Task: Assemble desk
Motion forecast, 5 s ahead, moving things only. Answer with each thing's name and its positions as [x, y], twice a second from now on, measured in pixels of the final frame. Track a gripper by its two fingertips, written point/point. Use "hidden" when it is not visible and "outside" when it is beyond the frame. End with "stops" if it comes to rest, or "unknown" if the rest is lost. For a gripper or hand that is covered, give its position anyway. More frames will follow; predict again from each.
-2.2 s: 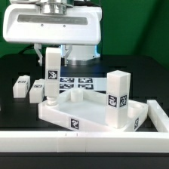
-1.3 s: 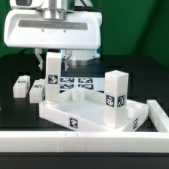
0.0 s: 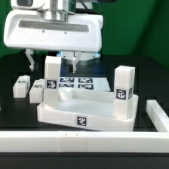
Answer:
white desk leg: [52, 82] [52, 82] [52, 82] [52, 82] [52, 82] [51, 82] [52, 83] [51, 83] [50, 83] [55, 83] [59, 84]
white desk top: [88, 109] [88, 109] [88, 109] [88, 109] [88, 109] [88, 109] [87, 109] [88, 109] [91, 109] [96, 110] [100, 110]
white desk leg: [124, 93] [124, 93] [124, 93] [124, 93] [124, 93] [124, 93] [125, 91] [125, 91] [128, 93] [133, 92] [139, 91]
gripper: [38, 71]/[68, 72] [39, 58]/[70, 58] [40, 67]/[70, 65] [40, 66]/[70, 63] [37, 65]/[69, 63] [36, 69]/[65, 66] [44, 68]/[58, 67] [44, 68]/[58, 68] [46, 67]/[59, 69] [51, 67]/[61, 70] [63, 68]/[67, 72]

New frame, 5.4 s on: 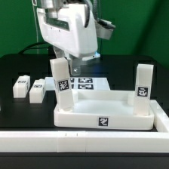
white desk leg: [62, 84] [62, 84] [63, 85] [63, 85] [64, 85] [65, 85] [66, 85] [67, 85] stops
gripper: [63, 67]/[74, 73] [59, 67]/[82, 72] [50, 70]/[80, 70] [49, 71]/[81, 68] [51, 71]/[75, 67] [56, 70]/[70, 68] [57, 70]/[71, 69] [60, 69]/[72, 71] [63, 69]/[70, 71] [59, 68]/[79, 73] [55, 69]/[83, 71]

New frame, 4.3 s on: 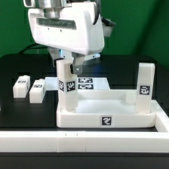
white desk top: [106, 109] [106, 109] [106, 109] [106, 109] [104, 109] [102, 109] [104, 109] [105, 109] stops
white desk leg: [145, 88] [145, 88] [145, 88] [145, 88] [143, 89] [142, 89] [143, 89] [144, 89] stops
gripper: [60, 68]/[75, 73] [56, 68]/[82, 72] [53, 70]/[84, 70] [51, 72]/[83, 69] [50, 73]/[79, 68] [58, 71]/[71, 69] [57, 71]/[72, 70] [59, 71]/[72, 71] [62, 70]/[71, 72] [59, 69]/[76, 73] [55, 71]/[84, 73]

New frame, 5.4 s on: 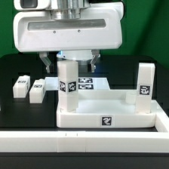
gripper: [55, 73]/[87, 72] [54, 74]/[84, 70] [57, 75]/[79, 70] [62, 74]/[74, 71] [60, 73]/[74, 72] [60, 73]/[73, 74] [62, 72]/[71, 74] [59, 72]/[75, 76] [57, 73]/[85, 75] [56, 75]/[87, 74] [55, 77]/[86, 73]

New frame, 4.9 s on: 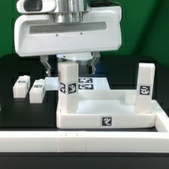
gripper: [55, 76]/[87, 74] [56, 78]/[84, 73] [63, 77]/[76, 74] [62, 76]/[76, 74] [61, 76]/[75, 75] [61, 75]/[73, 76] [61, 75]/[72, 77] [54, 74]/[82, 77] [53, 76]/[85, 76] [53, 78]/[84, 75] [54, 79]/[81, 74]

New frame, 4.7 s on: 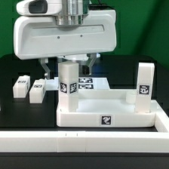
gripper: [53, 78]/[83, 75] [53, 79]/[77, 74] [58, 78]/[72, 75] [59, 77]/[72, 76] [58, 77]/[72, 76] [61, 76]/[73, 77] [64, 76]/[73, 78] [57, 75]/[82, 79] [55, 77]/[86, 77] [52, 80]/[83, 77] [53, 81]/[80, 76]

